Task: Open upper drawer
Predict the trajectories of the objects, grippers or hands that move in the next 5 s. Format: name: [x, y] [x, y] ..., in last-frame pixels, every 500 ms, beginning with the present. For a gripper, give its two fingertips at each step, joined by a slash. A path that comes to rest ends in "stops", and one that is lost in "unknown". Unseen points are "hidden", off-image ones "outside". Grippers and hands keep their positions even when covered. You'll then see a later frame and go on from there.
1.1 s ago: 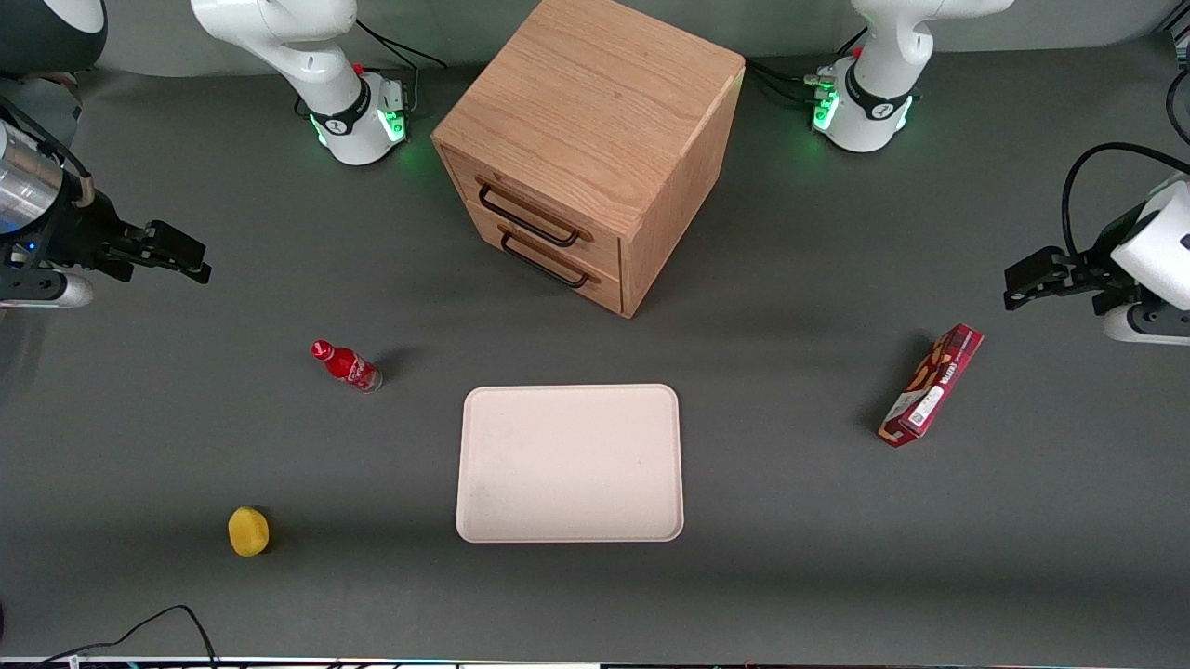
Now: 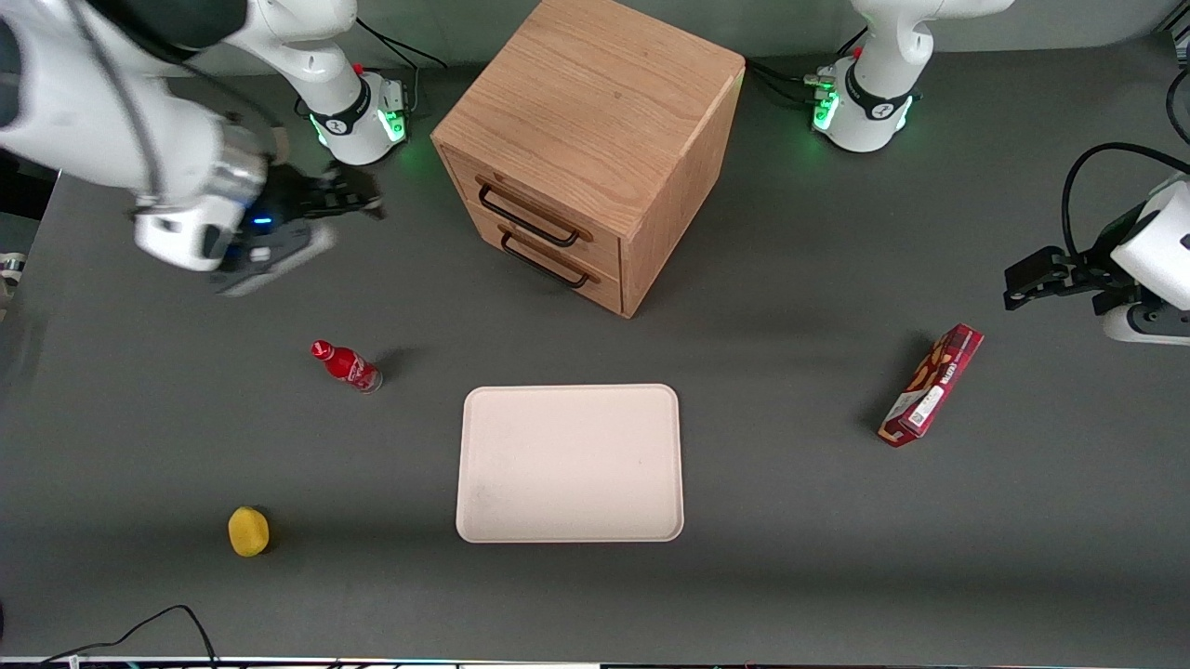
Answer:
wooden upper drawer with black handle: [576, 152] [576, 152] [576, 152] [576, 152] [576, 152] [576, 152] [576, 152] [573, 157] [551, 188] [539, 204] [528, 221]
gripper: [320, 247]/[379, 214] [448, 262]/[494, 219] [481, 270]/[523, 231] [490, 254]/[527, 214] [489, 258]/[527, 219] [490, 259]/[528, 220] [494, 261]/[531, 222] [495, 267]/[531, 226] [470, 303]/[505, 264] [458, 322]/[495, 283] [449, 338]/[486, 299]

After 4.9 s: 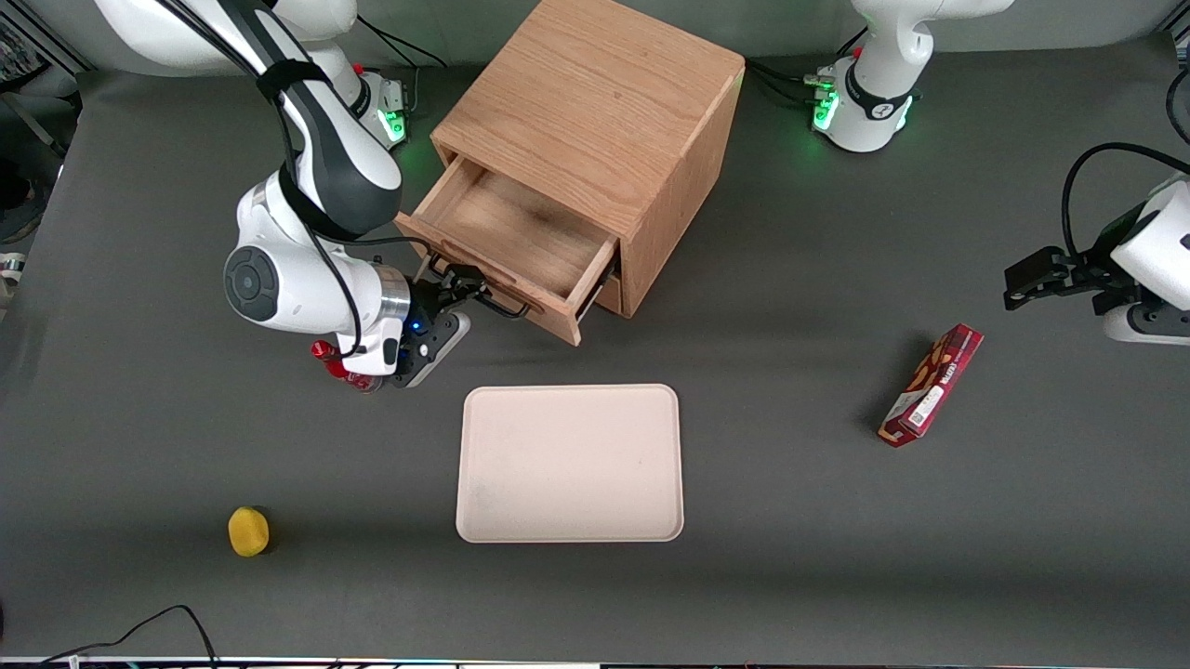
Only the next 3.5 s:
wooden upper drawer with black handle: [532, 216] [518, 235] [509, 246] [502, 256] [495, 266] stops
gripper: [451, 334]/[488, 294] [440, 355]/[476, 315] [423, 379]/[459, 338] [411, 390]/[447, 348] [383, 370]/[422, 327] [259, 306]/[320, 276] [161, 244]/[229, 234] [148, 245]/[218, 246]

